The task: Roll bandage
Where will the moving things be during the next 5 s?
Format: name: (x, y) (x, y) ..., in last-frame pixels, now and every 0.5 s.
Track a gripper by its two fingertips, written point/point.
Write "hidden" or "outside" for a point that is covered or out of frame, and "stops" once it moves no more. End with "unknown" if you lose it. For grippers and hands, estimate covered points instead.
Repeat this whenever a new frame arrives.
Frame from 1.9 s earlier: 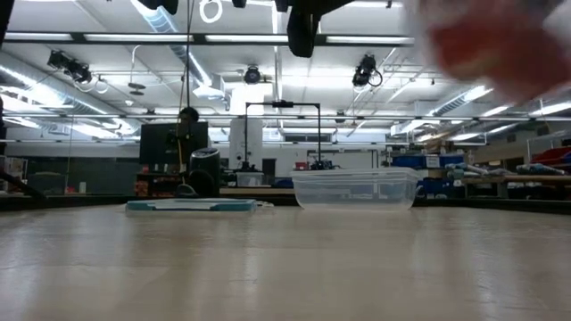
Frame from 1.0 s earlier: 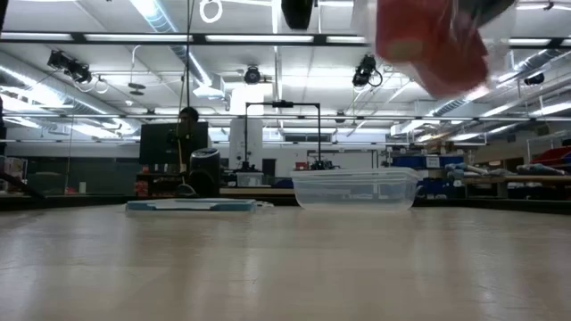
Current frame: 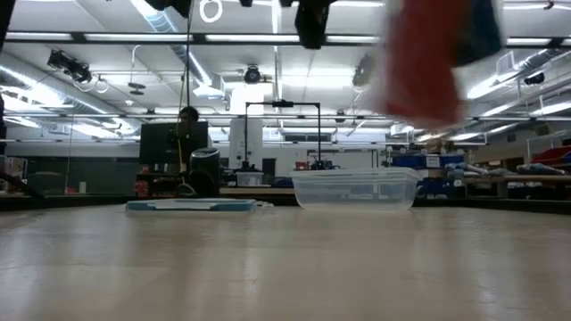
clear plastic bag of bandage rolls: (437, 36) (431, 43) (416, 47) (439, 53) (464, 57) (475, 60) (447, 68) (428, 70) (430, 62) (388, 99) (366, 182)
robot's left gripper: outside outside outside outside outside outside (362, 17)/outside (358, 18)/(368, 1) (361, 8)/(362, 7) (364, 1)/(364, 1) outside
robot's right gripper: outside outside outside outside outside outside outside outside outside outside (462, 29)/(459, 32)

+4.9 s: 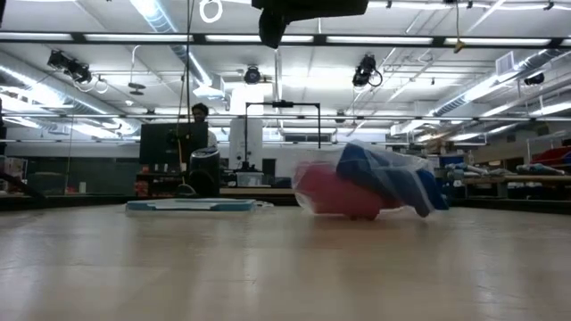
clear plastic bag of bandage rolls: (368, 181) (360, 187) (359, 187) (357, 187) (356, 186) (355, 186) (354, 186) (354, 186) (353, 181) (401, 142) (398, 111)
robot's left gripper: (367, 5)/(367, 4) (361, 22)/(363, 17) (363, 78)/(367, 71) (362, 83)/(367, 77) (359, 86)/(365, 80) (341, 114)/(344, 116) (341, 163)/(342, 167) (347, 165)/(349, 168) (362, 122)/(365, 123) (379, 63)/(383, 60) (377, 64)/(386, 56)
robot's right gripper: outside/(449, 2) (474, 138)/(468, 137) (453, 177)/(442, 173) (424, 188)/(416, 181) (401, 169)/(408, 179) (402, 145)/(415, 168) (381, 155)/(395, 172) (383, 165)/(384, 166) (392, 134)/(392, 134) (413, 64)/(413, 64) (415, 43)/(415, 43)

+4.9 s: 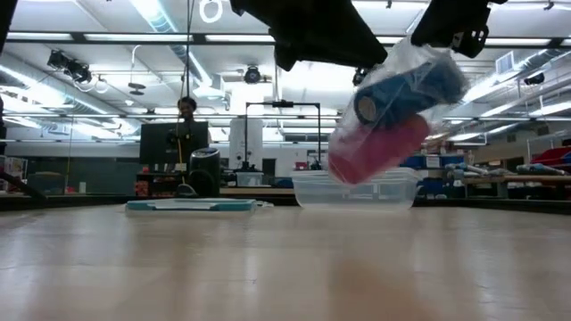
clear plastic bag of bandage rolls: (397, 112) (401, 105) (405, 98) (408, 96) (410, 96) (410, 96) (409, 96) (385, 63) (404, 91) (483, 102) (483, 105)
robot's left gripper: (378, 64)/(384, 58) (374, 69)/(390, 55) (381, 53)/(393, 45) (392, 38)/(392, 38) (395, 39)/(395, 39) (399, 37)/(399, 37) (401, 35)/(401, 35) (411, 10)/(411, 10) (409, 18)/(409, 18) (399, 44)/(402, 38) outside
robot's right gripper: (415, 43)/(415, 43) (413, 37)/(413, 37) (400, 19)/(400, 19) (399, 1)/(398, 4) outside (470, 4)/(453, 13) (462, 32)/(445, 33) (451, 42)/(442, 41) (454, 49)/(454, 49) outside (499, 33)/(499, 33)

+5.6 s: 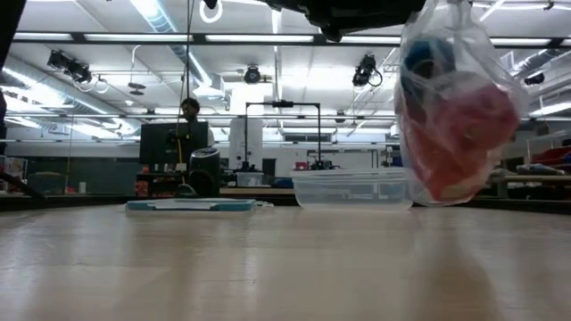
clear plastic bag of bandage rolls: (455, 109) (469, 96) (437, 105) (440, 96) (424, 91) (406, 93) (398, 94) (399, 91) (405, 87) (411, 84) (415, 49)
robot's left gripper: (418, 14)/(424, 2) (409, 34)/(411, 31) (403, 40)/(403, 40) (416, 3)/(416, 3) (406, 1)/(406, 1) (399, 10)/(399, 10) (392, 26)/(392, 26) (392, 28)/(392, 28) (392, 29)/(392, 29) (395, 22)/(395, 22) outside
robot's right gripper: (450, 0)/(450, 0) outside outside (462, 20)/(461, 28) (450, 26)/(449, 38) (425, 29)/(426, 43) (413, 38)/(415, 50) (393, 53)/(395, 63) (386, 49)/(387, 61) (397, 64)/(391, 65) (412, 88)/(406, 91)

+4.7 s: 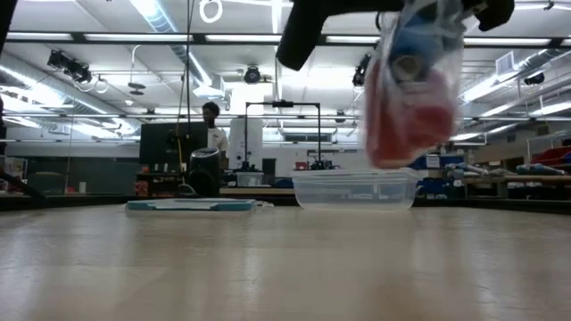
clear plastic bag of bandage rolls: (414, 82) (415, 27) hidden hidden hidden hidden hidden hidden (406, 2) (403, 51) (400, 101)
robot's left gripper: (401, 2)/(401, 2) outside outside outside outside outside outside outside outside outside outside
robot's right gripper: (406, 80)/(400, 82) (421, 69)/(414, 74) (449, 14)/(440, 19) outside outside outside outside outside outside outside (412, 2)/(412, 2)

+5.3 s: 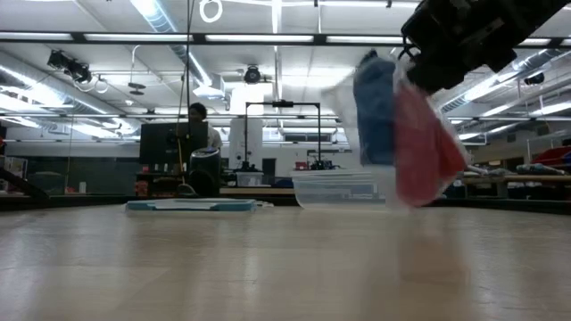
clear plastic bag of bandage rolls: (399, 130) (426, 138) (418, 118) (425, 108) (427, 101) (426, 100) (425, 103) (424, 106) (414, 126) (408, 139) (403, 150)
robot's left gripper: outside (373, 36)/(396, 7) (318, 115)/(335, 109) (347, 111)/(359, 107) (368, 103)/(379, 96) (368, 95)/(380, 86) (366, 92)/(375, 87) (371, 88)/(371, 88) (369, 109)/(369, 109) (364, 121)/(364, 121) (364, 122)/(364, 122)
robot's right gripper: (401, 79)/(401, 79) (426, 87)/(426, 87) (421, 69)/(421, 69) (419, 53)/(419, 53) (431, 53)/(431, 53) (430, 54)/(430, 54) (432, 57)/(432, 57) (435, 68)/(435, 68) (444, 76)/(441, 80) (445, 79)/(442, 83) (423, 79)/(414, 90)

